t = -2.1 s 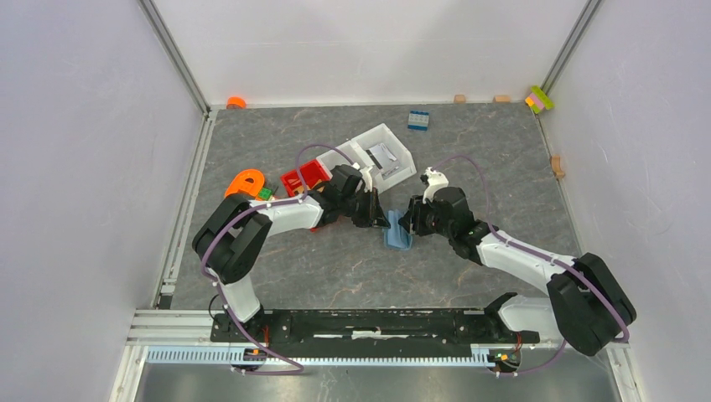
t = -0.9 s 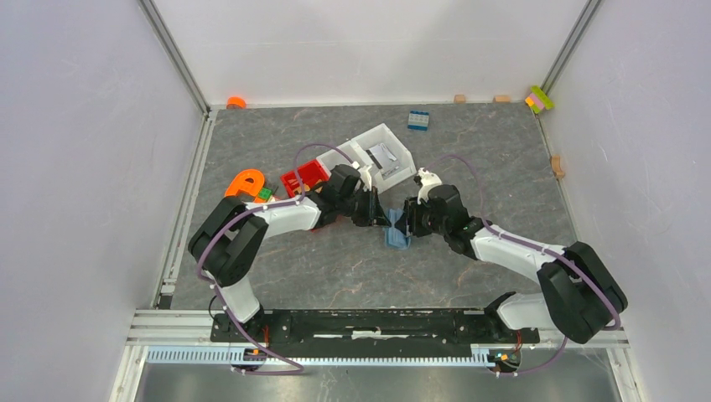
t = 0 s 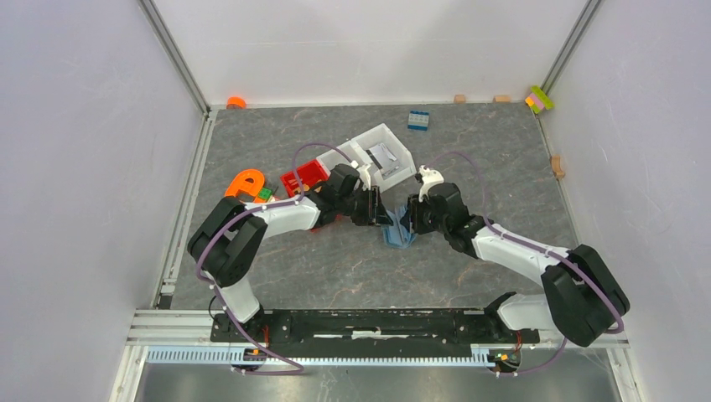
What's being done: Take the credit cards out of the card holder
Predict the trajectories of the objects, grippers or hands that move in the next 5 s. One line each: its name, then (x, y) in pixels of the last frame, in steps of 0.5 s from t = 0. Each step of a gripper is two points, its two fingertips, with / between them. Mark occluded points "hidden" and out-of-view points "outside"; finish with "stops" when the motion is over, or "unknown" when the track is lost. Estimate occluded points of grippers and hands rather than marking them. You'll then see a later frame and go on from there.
blue card holder: (399, 228) (398, 229) (399, 227) (398, 227) (396, 225) (399, 222) (395, 213) (394, 210) (396, 207) (400, 205) (403, 204)
gold credit card: hidden hidden hidden (399, 227) (397, 227) (393, 223) (388, 214) (387, 212) (389, 208) stops
gold credit card: hidden hidden hidden (402, 227) (403, 225) (405, 221) (400, 212) (400, 208) (404, 204) (409, 201) (413, 200)
robot's left gripper: (385, 224)/(392, 224) (385, 224)/(397, 223) (387, 222)/(390, 222) (383, 223)/(391, 223) (383, 228)/(395, 227) (385, 224)/(385, 224) (380, 214)/(380, 214) (376, 213)/(376, 213) (380, 211)/(380, 211) (383, 210)/(383, 210) (386, 210)/(386, 210)
robot's right gripper: (402, 221)/(410, 219) (401, 221)/(402, 221) (405, 219)/(405, 219) (408, 217)/(408, 217) (405, 217)/(405, 217) (418, 215)/(419, 215) (419, 207)/(429, 205) (401, 214)/(407, 211) stops

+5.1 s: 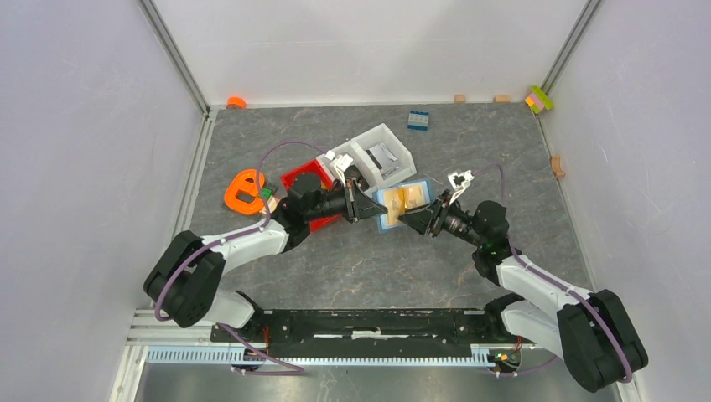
blue card holder: (403, 204) (406, 206) (408, 206) (405, 204) (387, 198) (353, 182) (327, 173) (321, 172) (320, 173) (338, 180) (363, 190)
gold credit card: (394, 207) (397, 207) (398, 207) (401, 205) (406, 203) (392, 210) (357, 209) (331, 202) (318, 203) (312, 201) (312, 201)
gold credit card: (413, 200) (418, 201) (420, 202) (417, 200) (397, 194) (360, 178) (332, 166) (324, 166) (323, 167) (343, 176) (369, 187)
robot's left gripper: (387, 209)/(387, 209) (389, 209)/(389, 209) (388, 210)/(388, 210) (388, 207)/(388, 207) (371, 203)/(371, 203) (339, 192)/(339, 192) (313, 186)/(313, 186) (309, 186)/(309, 186) (309, 186)/(309, 186) (317, 189)/(317, 189) (347, 199)/(347, 199)
robot's right gripper: (400, 215)/(405, 211) (405, 214)/(405, 214) (406, 216)/(406, 216) (406, 214)/(406, 214) (416, 209)/(416, 209) (410, 213)/(410, 213) (366, 211)/(366, 211) (334, 199)/(334, 199) (326, 192)/(332, 190) (377, 198)/(392, 193) (395, 209)/(417, 198)

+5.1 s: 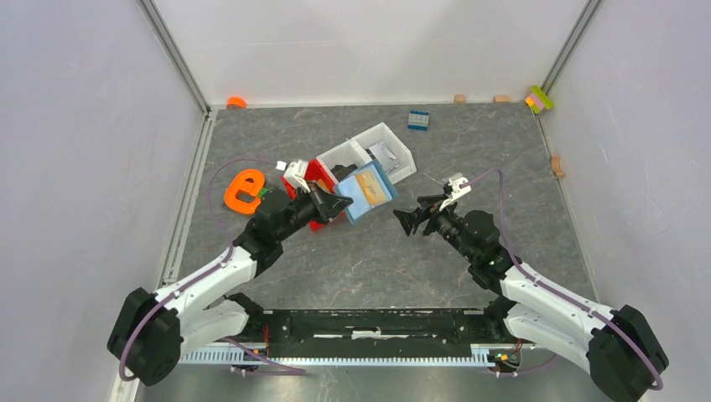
blue card holder: (366, 191) (378, 198) (384, 204) (385, 208) (384, 212) (383, 211) (383, 210) (383, 210) (382, 211) (385, 213) (388, 215)
gold credit card: (372, 188) (385, 195) (392, 201) (393, 206) (393, 209) (392, 208) (393, 208) (393, 207) (392, 207) (395, 210) (393, 213)
robot's left gripper: (351, 199)/(351, 199) (371, 206)/(371, 206) (365, 205)/(368, 206) (345, 199)/(361, 198) (375, 206)/(379, 207) (378, 207)/(381, 207) (380, 205)/(384, 205) (382, 205)/(387, 205) (385, 203)/(385, 203) (386, 207)/(386, 207) (384, 210)/(384, 210)
robot's right gripper: (395, 209)/(417, 198) (398, 207)/(410, 200) (402, 206)/(402, 206) (403, 211)/(403, 211) (399, 216)/(400, 216) (401, 214)/(401, 214) (400, 215)/(400, 215) (398, 216)/(398, 216) (398, 214)/(398, 214) (403, 215)/(404, 215) (411, 213)/(411, 213)

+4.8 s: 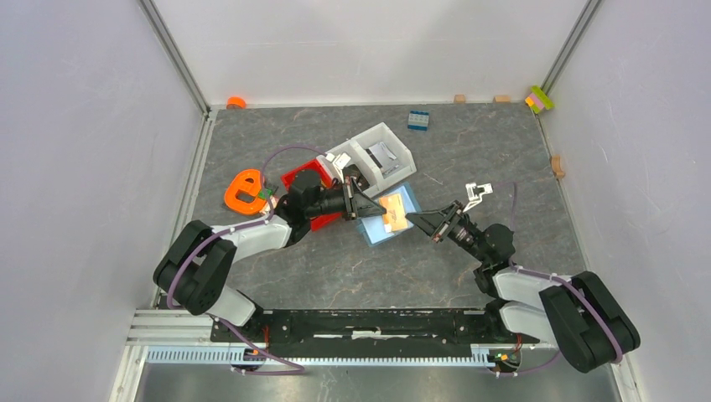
blue card holder: (389, 215) (386, 215) (384, 216) (384, 216) (397, 213) (406, 208) stops
gold credit card: (393, 213) (393, 213) (392, 213) (392, 213) (392, 214) (382, 209) (363, 197) (328, 194) (319, 195) (318, 198) hidden
robot's left gripper: (385, 209)/(385, 209) (384, 211)/(384, 211) (383, 211)/(383, 211) (383, 211)/(383, 211) (383, 211)/(383, 211) (380, 212)/(380, 212) (354, 193)/(354, 193) (316, 184)/(316, 184) (310, 186)/(310, 186) (300, 185)/(317, 179) (345, 196)/(363, 196)
robot's right gripper: (407, 214)/(408, 213) (410, 215)/(412, 214) (403, 215)/(405, 214) (405, 215)/(405, 215) (420, 212)/(420, 212) (427, 210)/(427, 210) stops

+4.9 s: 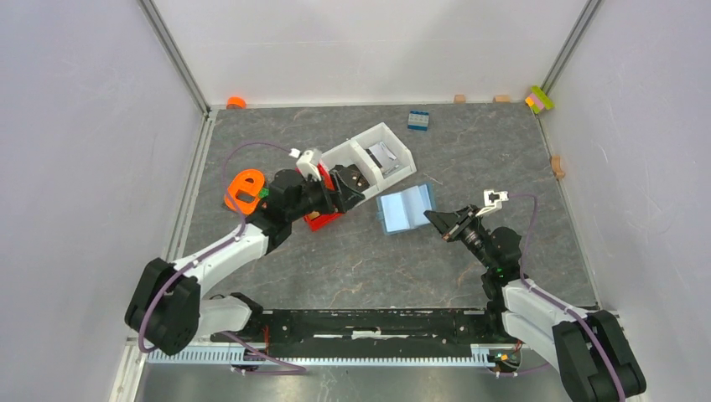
blue card holder: (407, 209) (403, 208) (398, 209) (396, 211) (393, 211) (394, 210) (400, 210) (398, 217) (394, 222) (387, 225) (385, 225)
robot's left gripper: (344, 195)/(363, 195) (375, 213)/(385, 213) (385, 213)/(385, 213) (384, 214)/(385, 214) (384, 214)/(385, 213) (386, 211)/(386, 211) (386, 213)/(387, 213) (387, 219)/(388, 219) (389, 223)/(390, 223) (378, 226)/(389, 224) (369, 216)/(382, 215)
robot's right gripper: (426, 211)/(426, 211) (424, 210)/(424, 210) (413, 212)/(413, 212) (398, 220)/(405, 215) (400, 219)/(406, 216) (395, 219)/(405, 215) (394, 221)/(405, 217) (398, 221)/(411, 217) (393, 224)/(403, 222) (390, 225)/(399, 224) (388, 225)/(394, 223)

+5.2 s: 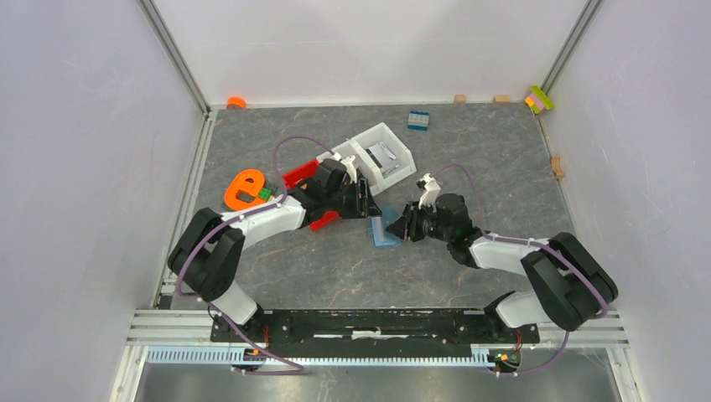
robot's left gripper: (368, 214)/(381, 214) (378, 222)/(381, 222) (379, 224)/(379, 224) (378, 225)/(378, 225) (378, 225)/(378, 225) (374, 216)/(374, 216) (336, 194)/(362, 202) (291, 187)/(323, 191) (281, 185)/(313, 187) (270, 187)/(303, 187) (253, 203)/(284, 202)
robot's right gripper: (387, 228)/(393, 226) (387, 232)/(387, 232) (392, 220)/(392, 220) (393, 221)/(393, 221) (391, 218)/(391, 218) (411, 202)/(412, 202) (436, 203)/(462, 202) (463, 190)/(496, 191) (475, 195)/(506, 195) (482, 196)/(515, 199) (482, 195)/(515, 198)

